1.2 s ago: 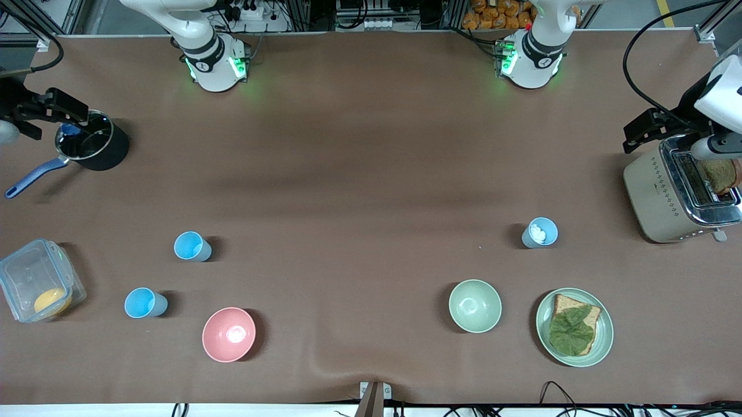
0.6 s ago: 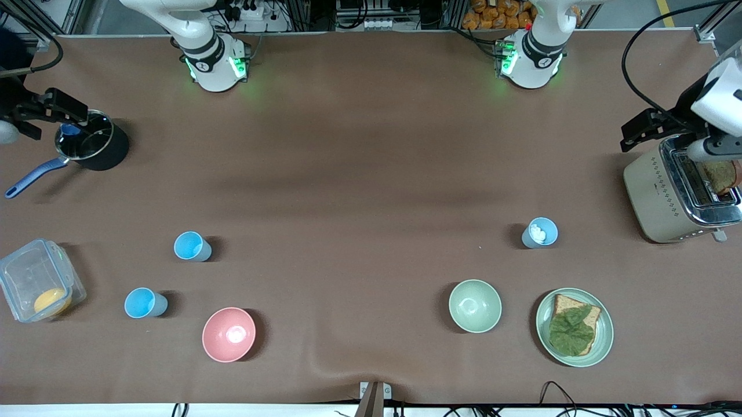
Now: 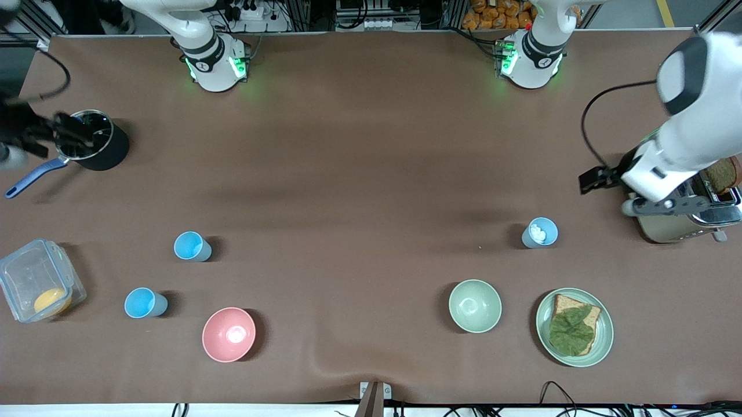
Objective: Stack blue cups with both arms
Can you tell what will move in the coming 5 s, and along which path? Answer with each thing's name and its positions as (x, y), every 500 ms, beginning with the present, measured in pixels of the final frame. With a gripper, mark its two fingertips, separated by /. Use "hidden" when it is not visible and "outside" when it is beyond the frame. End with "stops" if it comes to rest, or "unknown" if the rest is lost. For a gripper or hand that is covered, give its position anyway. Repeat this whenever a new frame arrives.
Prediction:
blue cup: (191, 247) (191, 247) (191, 247) (191, 247) (190, 247) (188, 246) (192, 237) (236, 220) (284, 205) (331, 190) (350, 186)
pale blue cup with white inside: (539, 233) (539, 233) (539, 233) (534, 231) (477, 222) (388, 208) (350, 197) stops
robot's left gripper: (583, 191)/(623, 190) (559, 211)/(593, 209) (544, 229)/(575, 227) (545, 229)/(557, 229) (497, 226)/(498, 226) (396, 203)/(397, 203) (357, 190)/(363, 189) (370, 202)/(401, 195) (498, 204)/(541, 197) (556, 203)/(600, 193) (594, 185)/(642, 180)
robot's right gripper: (51, 154)/(98, 149) (110, 231)/(148, 228) (137, 248)/(170, 246) (153, 244)/(184, 242) (162, 248)/(188, 247) (177, 248)/(179, 248) (175, 239)/(176, 239) (224, 225)/(225, 225) (293, 199)/(295, 198) (333, 188)/(335, 188) (340, 186)/(341, 185)

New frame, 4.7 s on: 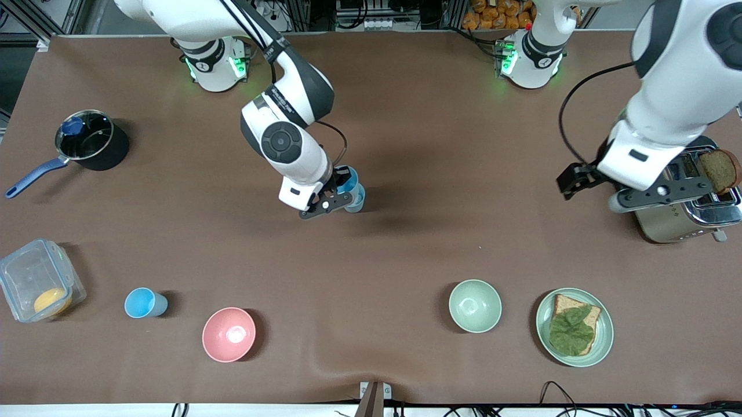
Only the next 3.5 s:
robot's left gripper: (567, 196)/(613, 188) (600, 183)/(648, 178) (595, 182)/(642, 177) (595, 182)/(643, 177) (599, 182)/(647, 177) (598, 184)/(646, 179) (596, 184)/(645, 180) (604, 182)/(654, 180)
robot's right gripper: (333, 188)/(334, 188) (342, 185)/(343, 185) (336, 190)/(337, 190) (330, 193)/(342, 188) (268, 209)/(301, 198) (169, 210)/(207, 200) (107, 164)/(149, 159) (84, 155)/(127, 149)

